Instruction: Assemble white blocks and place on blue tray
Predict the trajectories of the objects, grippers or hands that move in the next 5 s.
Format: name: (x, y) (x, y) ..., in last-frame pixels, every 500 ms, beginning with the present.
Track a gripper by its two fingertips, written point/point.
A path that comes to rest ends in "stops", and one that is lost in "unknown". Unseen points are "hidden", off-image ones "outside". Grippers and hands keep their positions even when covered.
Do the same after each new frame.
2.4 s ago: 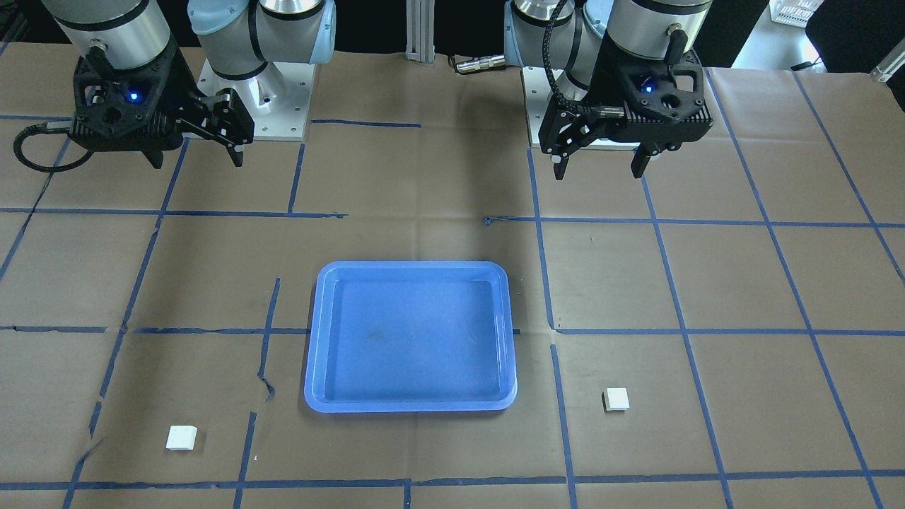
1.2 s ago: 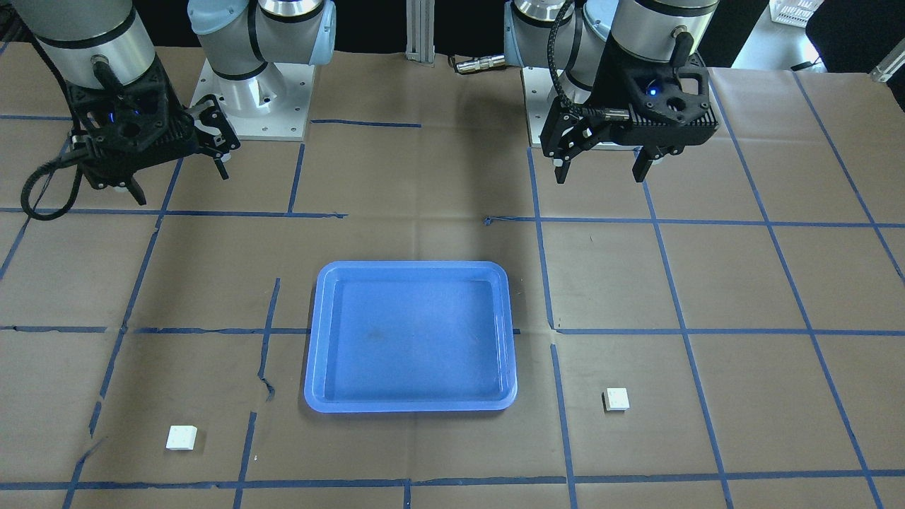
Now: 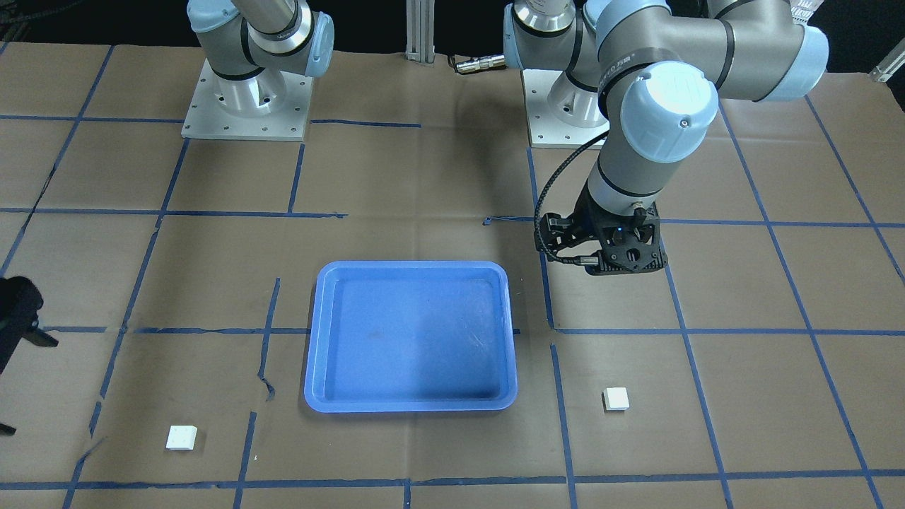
white block: (181, 438) (181, 438) (181, 438) (181, 438) (181, 438) (181, 438) (181, 438) (181, 438) (181, 438) (181, 431) (179, 403)
white block: (615, 399) (615, 399) (615, 399) (615, 399) (615, 399) (615, 399) (595, 387) (562, 368) (501, 340) (444, 316) (442, 319)
robot's left gripper: (612, 253)/(554, 257) (652, 295)/(599, 299) (681, 348)/(628, 353) (659, 396)/(606, 397) (639, 404)/(588, 400) (642, 400)/(597, 396) (618, 403)/(599, 401) (592, 384)/(571, 377) (508, 344)/(491, 328) (436, 322)/(429, 303) (433, 320)/(428, 301)
robot's right gripper: (52, 343)/(12, 421) (79, 386)/(59, 463) (135, 378)/(120, 445) (161, 395)/(147, 457) (171, 410)/(156, 471) (181, 409)/(167, 468) (186, 415)/(173, 466) (185, 413)/(173, 463) (186, 421)/(179, 453) (184, 426)/(179, 450) (171, 425)/(164, 449)

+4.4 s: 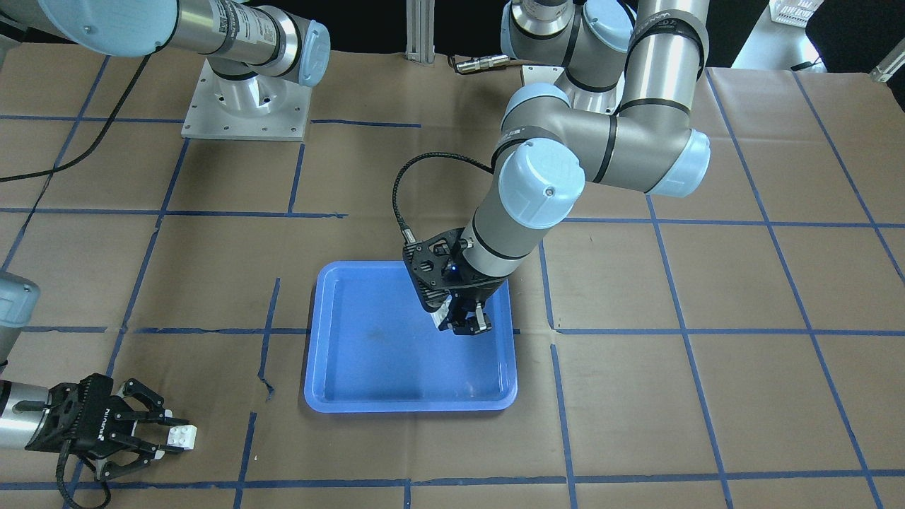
white block: (181, 438) (179, 411) (177, 383) (196, 343) (227, 297) (234, 293) (260, 296) (287, 300) (330, 308) (373, 316) (406, 322)
robot's left gripper: (447, 327)/(438, 307) (434, 320)/(428, 301) (430, 323)/(427, 304) (431, 323)/(429, 304) (429, 330)/(426, 311) (423, 338)/(418, 296) (461, 333)/(432, 286) (572, 297)/(516, 259) (608, 245)/(542, 232) (623, 201)/(558, 203) (615, 176)/(554, 185)
robot's right gripper: (185, 424)/(179, 450) (176, 427)/(170, 451) (169, 393)/(162, 418) (211, 318)/(205, 339) (233, 287)/(227, 307) (239, 283)/(234, 303) (241, 285)/(236, 305) (286, 291)/(281, 311) (368, 315)/(366, 334) (404, 314)/(403, 333) (407, 313)/(406, 331)

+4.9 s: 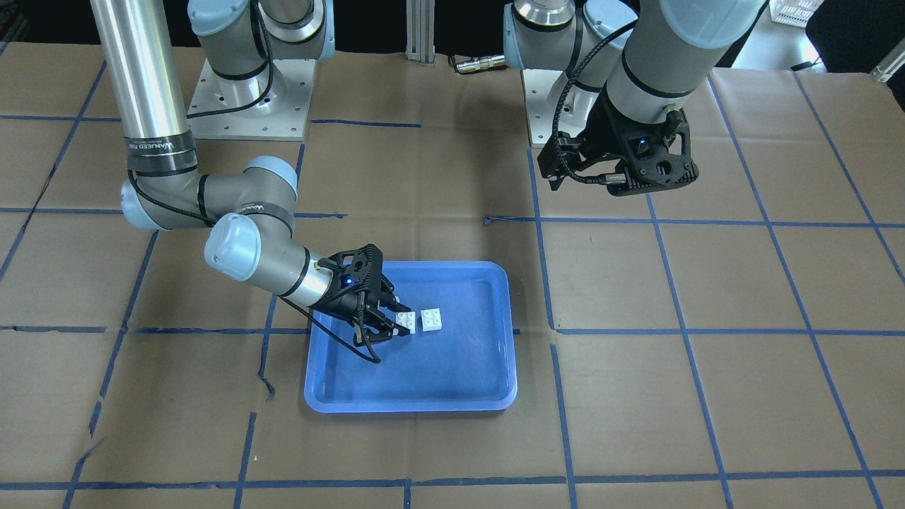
robot's left gripper: (616, 176)/(556, 185) (619, 181)/(555, 188) (625, 182)/(559, 188) (627, 176)/(560, 180) (631, 170)/(562, 170) stops

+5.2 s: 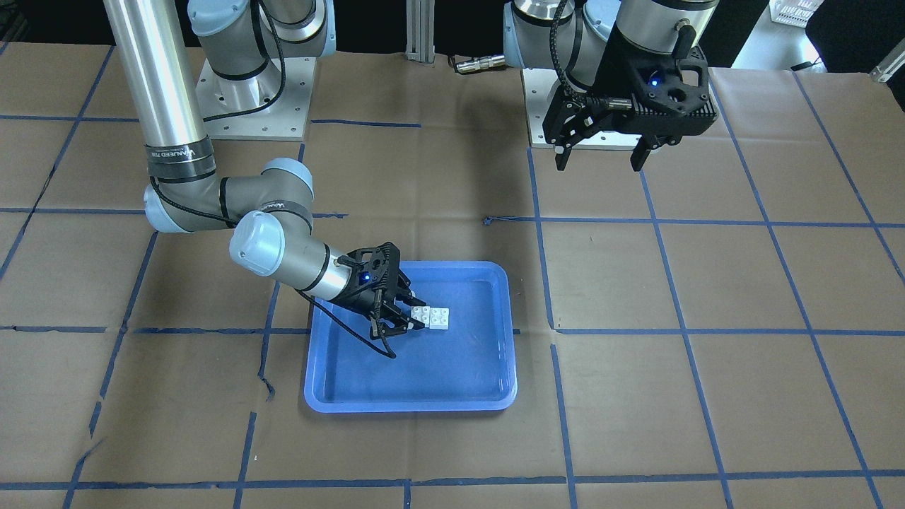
robot's right gripper: (422, 308)/(421, 326) (422, 309)/(420, 327) (422, 309)/(420, 328) (421, 304)/(419, 332) (418, 302)/(410, 350) (401, 305)/(381, 354) (363, 291)/(322, 330) (293, 253)/(235, 274) (239, 198)/(170, 198) (247, 169)/(179, 163) (240, 174)/(170, 166)

